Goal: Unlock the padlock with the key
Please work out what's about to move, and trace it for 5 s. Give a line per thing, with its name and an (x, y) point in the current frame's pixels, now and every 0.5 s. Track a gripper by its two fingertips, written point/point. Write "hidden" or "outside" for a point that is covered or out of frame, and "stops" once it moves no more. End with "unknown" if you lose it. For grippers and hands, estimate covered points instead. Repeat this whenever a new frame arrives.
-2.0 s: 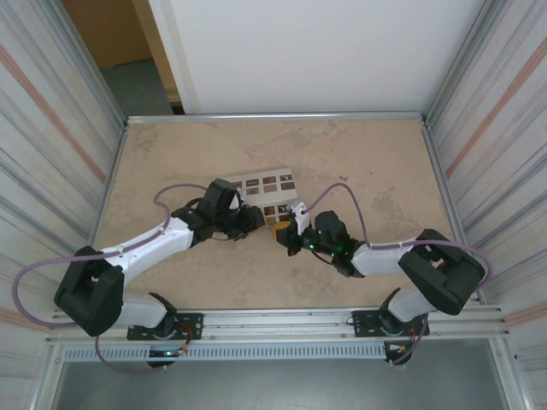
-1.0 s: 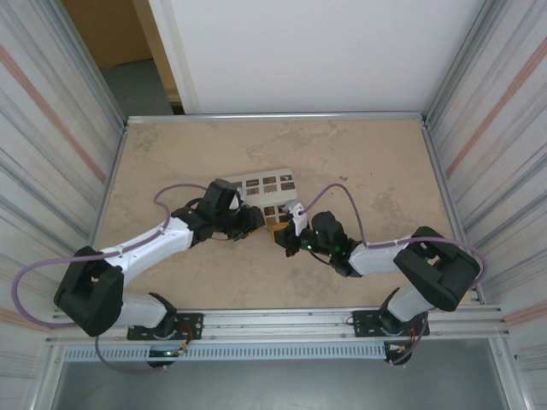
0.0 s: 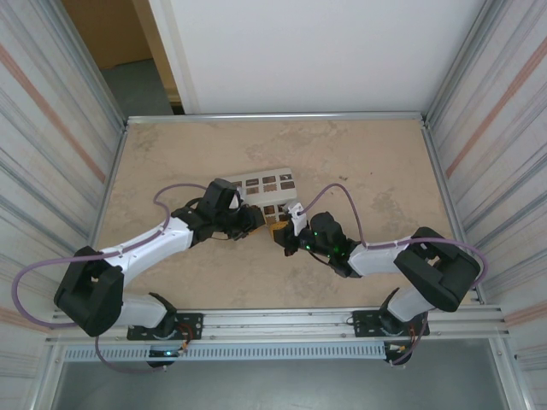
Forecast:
small silver key: (268, 227) (268, 227) (268, 226) (266, 225) hidden hidden hidden hidden hidden hidden (267, 239)
robot's right gripper: (270, 228)/(270, 227) (270, 227)/(270, 227) (270, 226)/(270, 226) (268, 226)/(268, 226) (268, 224)/(268, 223) (268, 223)/(268, 223) (266, 225)/(267, 224) (262, 222)/(262, 221) (262, 223)/(262, 223) (265, 233)/(265, 233) (267, 238)/(268, 238)

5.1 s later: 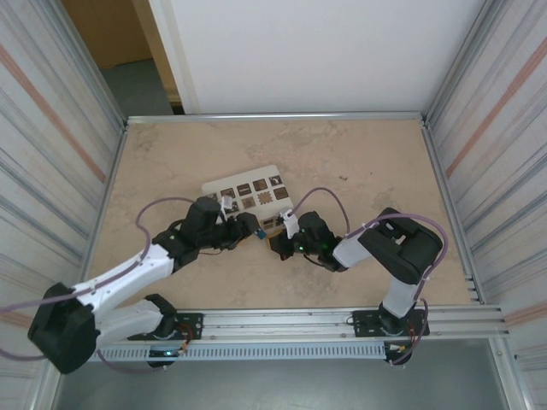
small silver key: (267, 239) (264, 240) (261, 239) (256, 241) (256, 241) (256, 240) (256, 239) (256, 238) hidden hidden (254, 239)
robot's left gripper: (250, 234)/(261, 226) (238, 249)/(246, 242) (234, 256)/(239, 247) (234, 254)/(238, 245) (237, 253)/(241, 244) (240, 245)/(243, 236) (245, 238)/(248, 230) (252, 235)/(254, 229) (254, 232)/(255, 228) (251, 233)/(252, 231) (250, 234)/(250, 232)
robot's right gripper: (267, 239)/(267, 239) (263, 239)/(263, 239) (261, 239)/(261, 239) (257, 240)/(257, 240) (256, 240)/(256, 240) (256, 240)/(256, 240) (256, 238)/(256, 238) (256, 237)/(256, 237) (257, 236)/(257, 236) (256, 235)/(258, 236) (263, 234)/(273, 234)

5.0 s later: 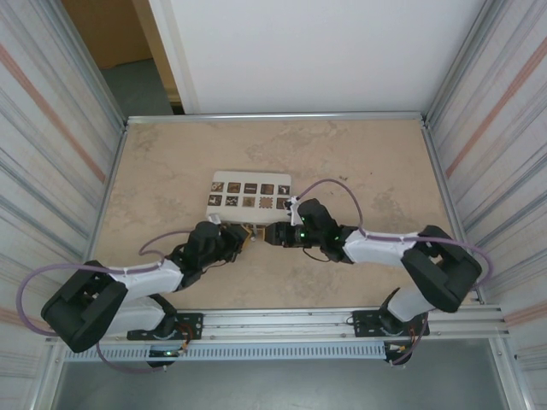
robot's right gripper: (263, 234)/(272, 234) (269, 234)/(287, 219) (280, 250)/(292, 223) (273, 255)/(278, 234) (262, 248)/(264, 237) (259, 242)/(260, 237) (258, 241)/(259, 238) (257, 240)/(257, 238) (257, 238)/(258, 237) (259, 235)/(259, 235) (262, 236)/(262, 235)

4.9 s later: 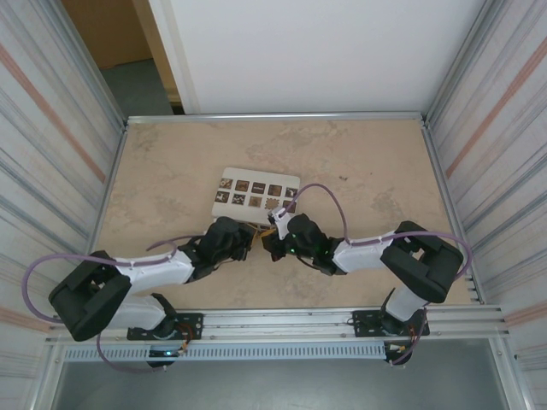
cream tin box with picture squares: (256, 200) (256, 203) (259, 207) stops
robot's left gripper: (257, 235)/(257, 233) (259, 237)/(260, 235) (267, 244)/(267, 242) stops
robot's right gripper: (262, 236)/(262, 235) (265, 238)/(265, 237) (282, 235)/(291, 230) (275, 247)/(283, 239) (271, 250)/(277, 243) (274, 249)/(275, 249) (274, 251)/(278, 246) (278, 262)/(283, 250) (274, 253)/(277, 243) (273, 247)/(274, 245) (274, 245)/(274, 244)

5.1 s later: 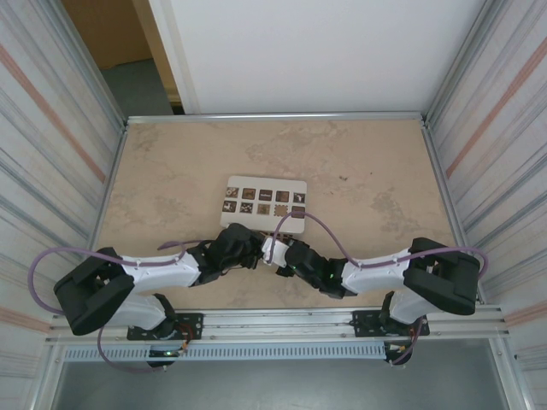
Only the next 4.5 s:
small silver key: hidden hidden hidden (292, 245) (291, 248) (283, 252) (282, 252) (282, 251) (278, 243) (278, 240)
robot's left gripper: (269, 244)/(270, 242) (270, 241)/(270, 240) (258, 255)/(265, 239) (233, 238)/(246, 224) (217, 228)/(236, 218) (200, 218)/(225, 208) (217, 222)/(235, 210) (226, 223)/(243, 212) (227, 223)/(244, 213) (225, 229)/(242, 218)
robot's right gripper: (274, 244)/(274, 244) (274, 242)/(274, 242) (282, 248)/(283, 247) (292, 247)/(292, 247) (290, 250)/(292, 250) (294, 246)/(307, 243) (286, 244)/(304, 240) (286, 236)/(305, 233) (287, 221)/(307, 219) (289, 214)/(309, 213)

